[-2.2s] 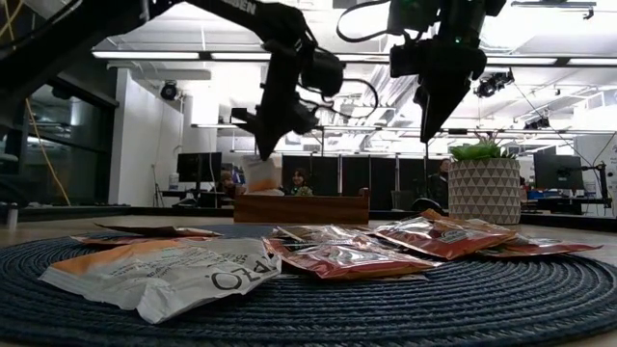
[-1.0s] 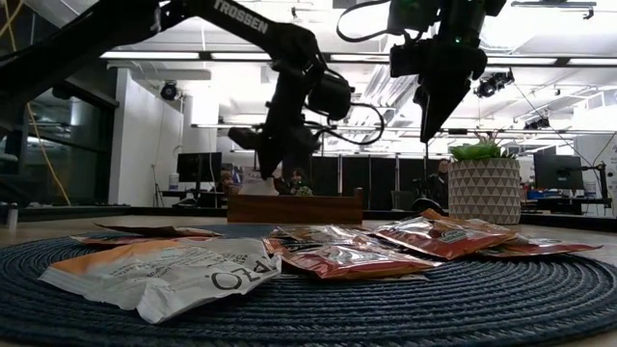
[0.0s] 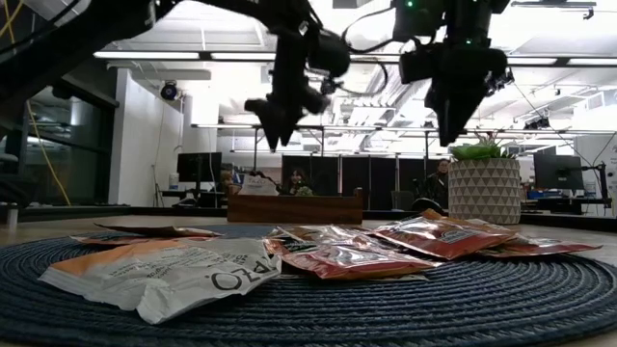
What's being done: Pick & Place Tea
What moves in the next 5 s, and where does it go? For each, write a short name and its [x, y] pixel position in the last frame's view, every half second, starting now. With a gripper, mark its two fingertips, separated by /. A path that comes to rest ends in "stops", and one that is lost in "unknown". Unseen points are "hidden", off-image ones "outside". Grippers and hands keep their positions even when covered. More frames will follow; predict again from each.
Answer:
white and orange Tazo tea packet: [468, 227] [468, 227] [468, 227] [468, 227] [468, 227] [468, 227] [468, 227] [468, 226] [466, 221] [461, 207] [457, 160]
robot's left gripper: [283, 144]/[273, 148] [293, 112]/[288, 113] [281, 139]/[279, 138] [291, 130]/[289, 129] [253, 165]/[249, 165] [251, 163]/[248, 161] [253, 161]/[251, 159] [253, 161]/[251, 159] [253, 161]/[251, 159] [253, 161]/[250, 159] [311, 123]/[314, 111]
robot's right gripper: [452, 143]/[446, 147] [478, 144]/[470, 157] [487, 133]/[481, 156] [509, 159]/[500, 190] [502, 210]/[494, 240] [488, 205]/[481, 236] [475, 195]/[470, 228] [472, 201]/[469, 225] [473, 213]/[473, 214] [473, 186]/[473, 186] [458, 117]/[458, 117]

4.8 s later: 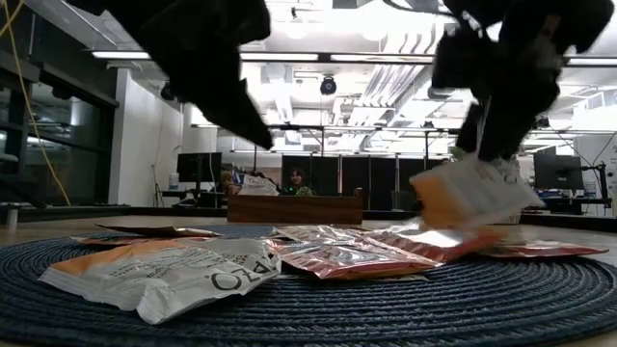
white and orange Tazo tea packet: [474, 193] [432, 112] [402, 103] [399, 102] [398, 104] [398, 106] [401, 55] [371, 0] [369, 0] [367, 0] [368, 5]
robot's left gripper: [274, 147]/[275, 141] [345, 95]/[349, 77] [355, 79]/[358, 60] [382, 103]/[385, 84] [377, 103]/[377, 102] [376, 108]/[376, 108] [384, 54]/[384, 54] outside outside outside [358, 1]/outside
robot's right gripper: [478, 156]/[478, 156] [440, 84]/[440, 84] [412, 79]/[412, 79] [409, 78]/[409, 78] [409, 78]/[409, 78] [409, 74]/[408, 78] [421, 25]/[421, 38] outside outside outside outside

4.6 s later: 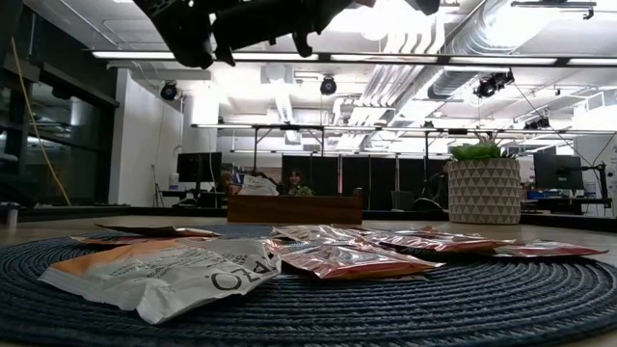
white and orange Tazo tea packet: [366, 0] [369, 6] [366, 15] [360, 23] [355, 37] [324, 80] [292, 123] [270, 157] [258, 177] [257, 182] [260, 190]
robot's left gripper: outside [358, 4]/outside [358, 11]/outside [361, 10]/[360, 1] [361, 12]/[361, 12] [358, 33]/[358, 33] [288, 114]/[288, 114] [271, 147]/[271, 147] [262, 163]/[262, 163] [262, 168]/[262, 168] [270, 179]/[270, 179]
robot's right gripper: outside [378, 0]/[378, 1] [371, 10]/[371, 10] [365, 17]/[365, 17] [368, 21]/[368, 22] [383, 39]/[384, 52] [411, 60]/[411, 73] [411, 59]/[411, 72] [411, 59]/[411, 72] [408, 57]/[408, 70] [405, 53]/[405, 67]

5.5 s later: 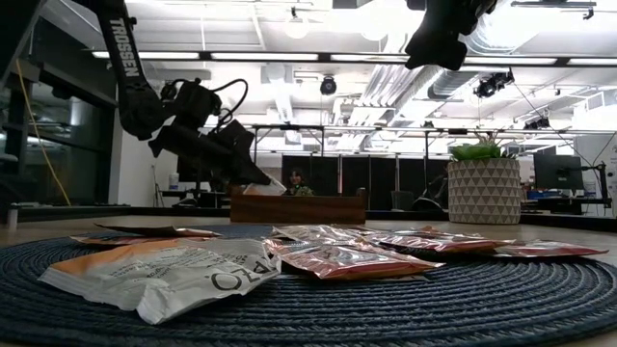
white and orange Tazo tea packet: [162, 274] [162, 274] [162, 274] [162, 274] [162, 274] [162, 274] [162, 274] [162, 274] [162, 274] [162, 258] [160, 246]
robot's left gripper: [271, 181]/[271, 181] [269, 178]/[276, 173] [265, 140]/[270, 133] [268, 108]/[269, 99] [240, 78]/[233, 62] [166, 99]/[141, 76] [160, 130]/[134, 90] [112, 148]/[79, 101] [107, 164]/[69, 126] [124, 267]/[92, 251] [119, 280]/[91, 275]
robot's right gripper: [405, 53]/[405, 66] [406, 54]/[406, 67] [401, 49]/[401, 63] [394, 26]/[391, 44] [377, 24]/[374, 49] [363, 13]/[363, 52] [329, 62]/[329, 107] [292, 107]/[292, 154] [272, 122]/[273, 166] [269, 153]/[271, 188] [274, 159]/[275, 192]

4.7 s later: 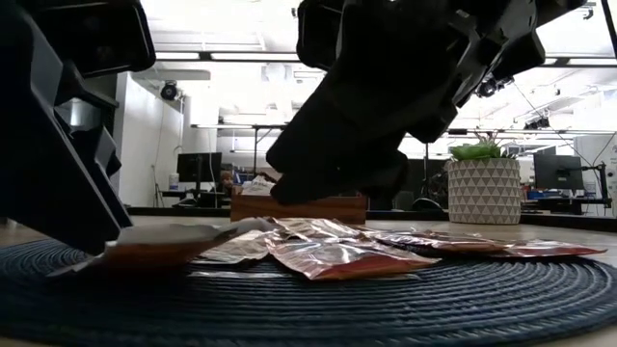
white and orange Tazo tea packet: [162, 247] [159, 245] [159, 244] [177, 241] [208, 237] [234, 232] [242, 224] [248, 221] [246, 222] [298, 148] [362, 76]
red foil tea packet: [348, 259] [345, 258] [345, 258] [352, 256] [364, 253] [373, 249] [373, 248] [374, 248] [377, 250] [382, 252] [386, 253]
round blue woven placemat: [304, 287] [303, 285] [303, 285] [307, 280] [314, 271] [320, 263] [323, 260] [322, 261] [316, 265] [313, 269] [312, 272]
robot's left gripper: [123, 275]/[96, 267] [118, 282]/[90, 277] [116, 285]/[90, 279] [140, 274]/[129, 263] [196, 261]/[203, 244] [206, 251]/[216, 235] [216, 240]/[228, 225] [221, 233]/[233, 218] [221, 232]/[232, 216] [253, 126]/[256, 83] [317, 52]/[316, 16]
robot's right gripper: [272, 159]/[273, 192] [302, 178]/[284, 194] [295, 195]/[271, 177] [296, 185]/[278, 179] [313, 170]/[324, 219] [278, 165]/[309, 213] [272, 159]/[302, 201] [272, 181]/[293, 208] [287, 202]/[288, 203] [309, 136]/[309, 136] [381, 61]/[381, 61]

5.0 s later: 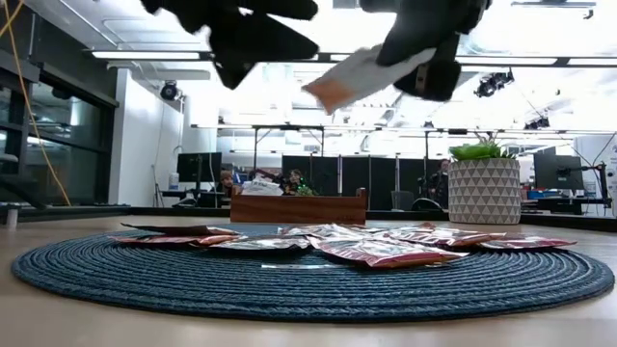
white and orange Tazo tea packet: [362, 76] [388, 54] [413, 32] [380, 46] [367, 42] [370, 46] [370, 50] [357, 80] [324, 126] [296, 143] [264, 166]
robot's left gripper: [317, 52]/[316, 16] [371, 19]/outside [371, 25]/[373, 3] [371, 27]/[373, 6] [374, 23]/[377, 1] [374, 17]/[375, 16] [373, 21]/[373, 21] [361, 51]/[361, 51] [330, 103]/[330, 103] [280, 119]/[280, 119] [265, 147]/[265, 147]
robot's right gripper: [381, 61]/[381, 61] [460, 43]/[460, 43] [417, 20]/[417, 20] [388, 32]/[388, 32] [376, 29]/[376, 29] [377, 31]/[377, 31] [377, 34]/[376, 35] [408, 35]/[402, 45] [466, 17]/[463, 32] [486, 40]/[483, 59] [465, 27]/[464, 48]

